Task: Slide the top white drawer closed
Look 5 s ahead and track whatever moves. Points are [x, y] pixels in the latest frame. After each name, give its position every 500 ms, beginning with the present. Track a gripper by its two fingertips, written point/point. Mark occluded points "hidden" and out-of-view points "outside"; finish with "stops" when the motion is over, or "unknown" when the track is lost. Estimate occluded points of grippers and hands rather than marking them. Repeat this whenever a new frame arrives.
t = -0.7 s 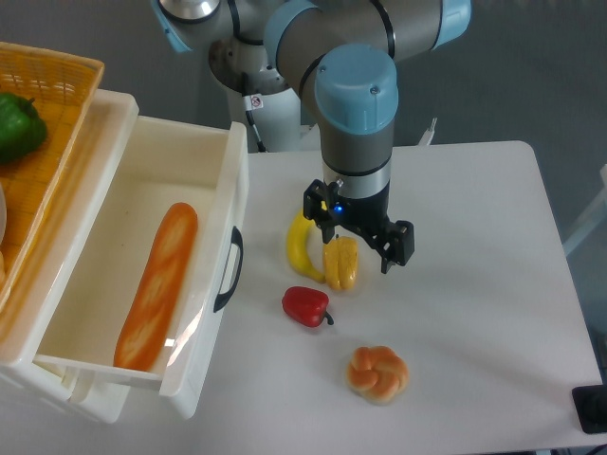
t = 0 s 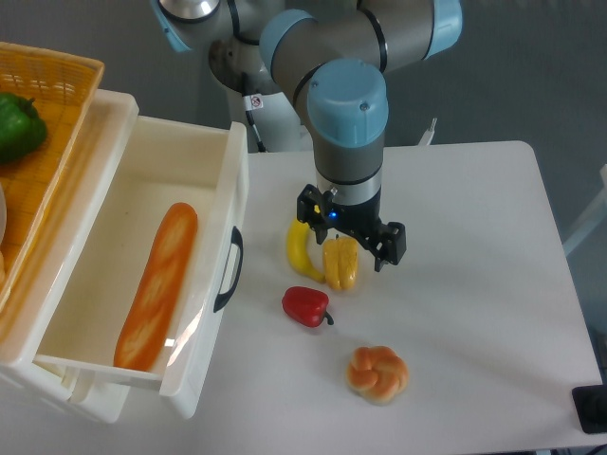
white drawer with black handle: [148, 260] [148, 260] [148, 260] [148, 260] [148, 260] [148, 260] [148, 260] [148, 260] [146, 260] [139, 261] [132, 263]
baguette: [157, 285] [157, 285] [157, 285] [157, 285] [157, 285] [157, 285] [157, 285] [157, 285] [155, 286] [147, 287] [138, 288]
gripper: [376, 265]/[323, 240] [367, 270]/[315, 245] [368, 277]/[314, 261] [352, 290]/[297, 277] [331, 302]/[277, 288] [323, 306]/[270, 291] [320, 306]/[267, 291] [320, 305]/[266, 290] [317, 304]/[263, 289] [308, 305]/[255, 289] [298, 304]/[244, 287]

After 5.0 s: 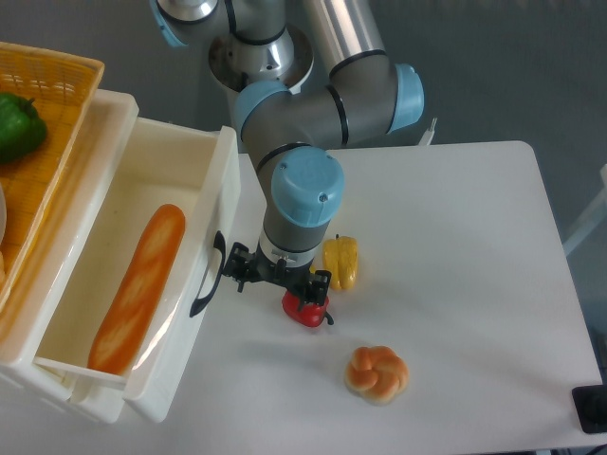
white drawer with black handle: [132, 263] [117, 260] [102, 257] [83, 252] [69, 250] [61, 248] [58, 247] stops
baguette: [138, 288] [122, 285] [106, 282] [84, 278] hidden hidden hidden hidden hidden hidden hidden
gripper: [298, 304]/[244, 287] [280, 304]/[226, 285] [265, 304]/[212, 283] [242, 304]/[190, 281] [226, 303]/[175, 279] [219, 303]/[168, 277] [215, 299]/[164, 274] [213, 299]/[162, 274] [213, 297]/[161, 273] [213, 298]/[161, 274] [245, 302]/[190, 280]

